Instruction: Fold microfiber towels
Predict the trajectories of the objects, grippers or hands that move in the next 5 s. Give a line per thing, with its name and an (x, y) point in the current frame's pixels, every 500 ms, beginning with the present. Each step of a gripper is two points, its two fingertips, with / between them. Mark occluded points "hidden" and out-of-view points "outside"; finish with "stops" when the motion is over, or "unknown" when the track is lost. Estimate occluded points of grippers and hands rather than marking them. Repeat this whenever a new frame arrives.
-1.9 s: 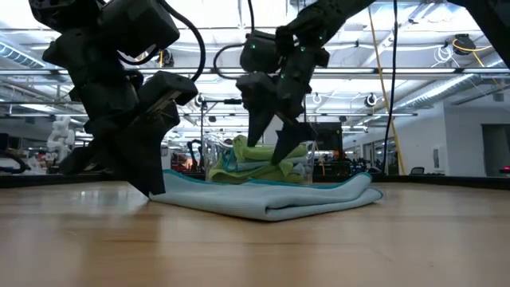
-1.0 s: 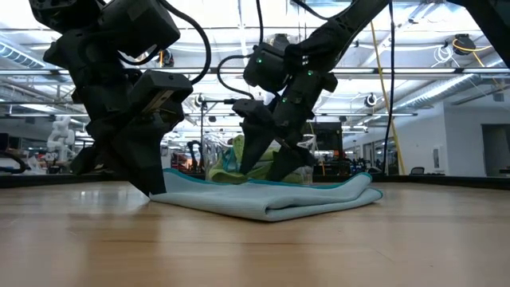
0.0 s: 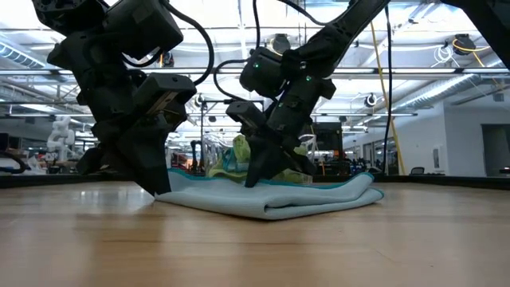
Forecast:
light blue towel with teal trim: (268, 196) (261, 177) (257, 159) (256, 160) (253, 160) (253, 158) (265, 169) (278, 181) (288, 191) stops
robot's left gripper: (156, 212)/(157, 211) (177, 164)/(177, 164) (190, 121)/(190, 120) (210, 108)/(210, 108) (193, 124)/(194, 123) (194, 116)/(194, 115) (213, 147)/(215, 146) (237, 130)/(245, 118) (257, 102)/(272, 66) (262, 154)/(272, 142) (248, 197)/(256, 187)
robot's right gripper: (252, 195)/(253, 196) (259, 150)/(259, 150) (277, 120)/(277, 121) (301, 135)/(301, 135) (280, 133)/(280, 133) (289, 134)/(289, 135) (309, 149)/(309, 150) (332, 149)/(322, 158) (376, 137)/(355, 163) (305, 97)/(305, 122) (328, 190)/(329, 193)

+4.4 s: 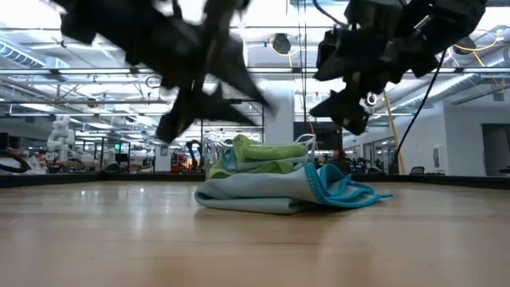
light blue towel with teal trim: (288, 191) (286, 193) (288, 193) (292, 193) (295, 192) (297, 189) (298, 187) (305, 142) (292, 99) (265, 89) (251, 116)
robot's left gripper: (268, 119)/(279, 102) (252, 206)/(261, 196) (225, 121)/(234, 108) (227, 134)/(239, 112) (238, 210)/(242, 203) (235, 214)/(237, 210) (242, 197)/(245, 191) (243, 81)/(257, 52) (231, 85)/(247, 59) (173, 87)/(188, 70) (172, 84)/(188, 67)
robot's right gripper: (314, 82)/(312, 114) (326, 194)/(328, 199) (343, 132)/(347, 138) (339, 157)/(365, 177) (309, 180)/(345, 205) (294, 173)/(320, 197) (308, 194)/(311, 197) (308, 119)/(310, 122) (304, 67)/(306, 70) (265, 69)/(267, 72) (253, 108)/(254, 110)

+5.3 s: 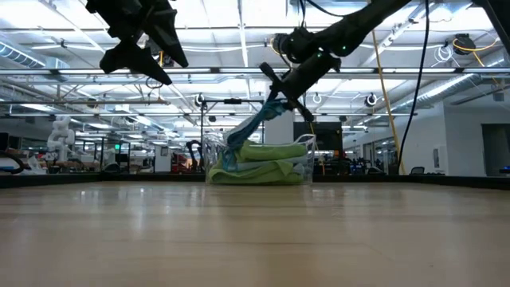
light blue towel with teal trim: (255, 125) (261, 141) (263, 144) stops
robot's left gripper: (172, 84)/(188, 67) (173, 83)/(187, 66) (167, 78)/(179, 57) (175, 75)/(188, 54) (197, 57)/(211, 30) (197, 59)/(212, 33) (204, 55)/(214, 34) outside (135, 5)/(135, 4) (152, 5)/(151, 5) (158, 47)/(158, 47)
robot's right gripper: (260, 114)/(262, 117) (275, 120)/(289, 130) (277, 93)/(293, 107) (266, 71)/(267, 73) (276, 121)/(276, 121) (289, 141)/(289, 141) (280, 58)/(280, 58) outside outside outside (377, 22)/(377, 22)

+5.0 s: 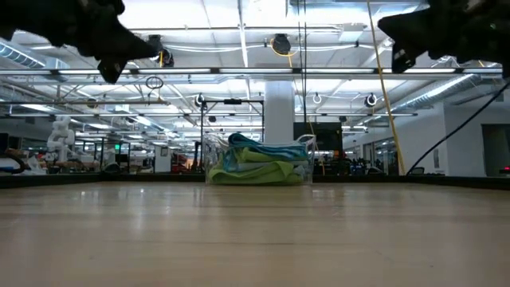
robot's left gripper: (158, 47)/(158, 47) (145, 57)/(145, 57) (132, 61)/(132, 61) (128, 70)/(128, 70) (117, 64)/(117, 64) (113, 61)/(113, 61) (121, 68)/(121, 68) stops
robot's right gripper: (377, 22)/(377, 22) (402, 33)/(402, 33) (415, 32)/(415, 32) (404, 53)/(404, 53) (408, 52)/(408, 52) stops

